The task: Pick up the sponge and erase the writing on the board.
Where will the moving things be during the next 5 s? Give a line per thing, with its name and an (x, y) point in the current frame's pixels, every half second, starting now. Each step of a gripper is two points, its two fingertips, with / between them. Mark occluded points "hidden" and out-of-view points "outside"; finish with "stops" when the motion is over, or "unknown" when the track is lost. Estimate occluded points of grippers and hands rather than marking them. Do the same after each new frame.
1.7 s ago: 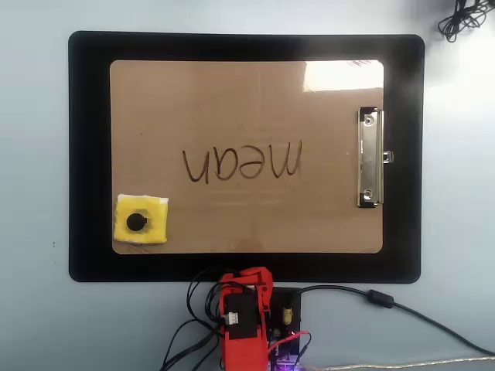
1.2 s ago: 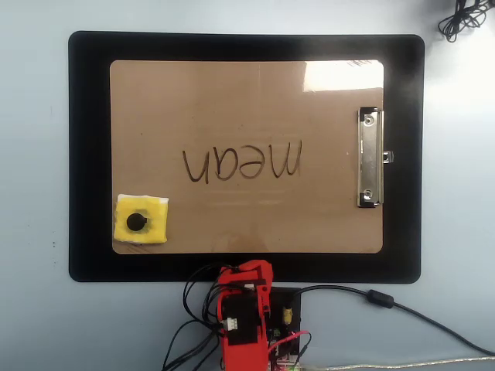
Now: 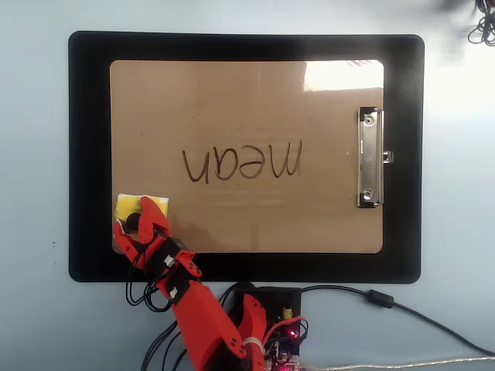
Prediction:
yellow sponge with black knob: (141, 220) (154, 224) (210, 212) (294, 188) (298, 156) (281, 188) (272, 173) (266, 154) (257, 183) (254, 176) (248, 152)
red robot gripper: (118, 221)/(144, 198) (135, 214)/(152, 201) (197, 194)/(210, 190) (288, 167)/(302, 169) (296, 135)/(310, 138) (281, 170)/(293, 173) (270, 154)/(284, 156) (263, 134)/(276, 136) (253, 164)/(266, 165) (250, 157)/(263, 158) (242, 133)/(255, 133)

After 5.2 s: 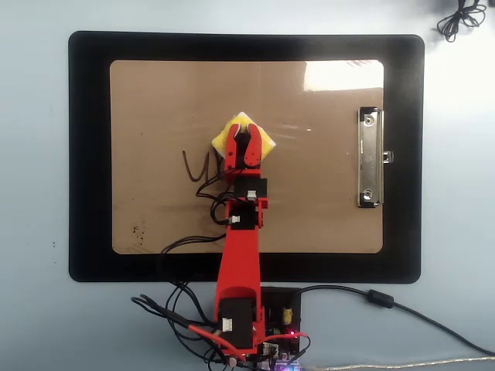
yellow sponge with black knob: (244, 144) (244, 172) (245, 201) (236, 191) (225, 172) (214, 152) (215, 166) (216, 180) (217, 189) (217, 178) (217, 168)
red robot gripper: (237, 124)/(251, 124) (238, 153)/(252, 152) (239, 181)/(253, 181) (229, 172)/(243, 171) (216, 153)/(230, 151) (203, 134)/(217, 131) (205, 148)/(219, 146) (207, 162)/(220, 160) (208, 171)/(221, 169) (208, 160)/(221, 159) (207, 149)/(221, 148)

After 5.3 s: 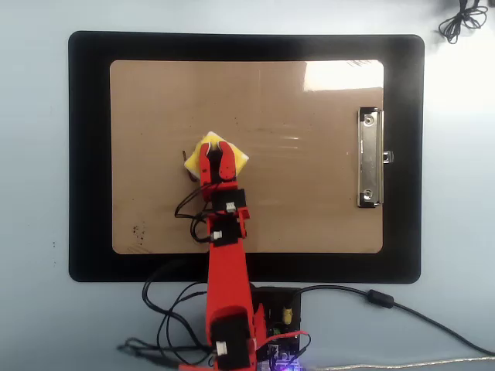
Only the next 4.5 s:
yellow sponge with black knob: (217, 162) (199, 147) (180, 141) (176, 162) (186, 195) (178, 213) (160, 218) (143, 222) stops
red robot gripper: (207, 143)/(220, 141) (188, 130)/(201, 127) (167, 125)/(180, 121) (161, 147)/(174, 141) (171, 181)/(183, 175) (162, 200)/(174, 192) (186, 216)/(200, 210) (209, 232)/(227, 228) (235, 271)/(246, 270) (240, 281)/(250, 280)

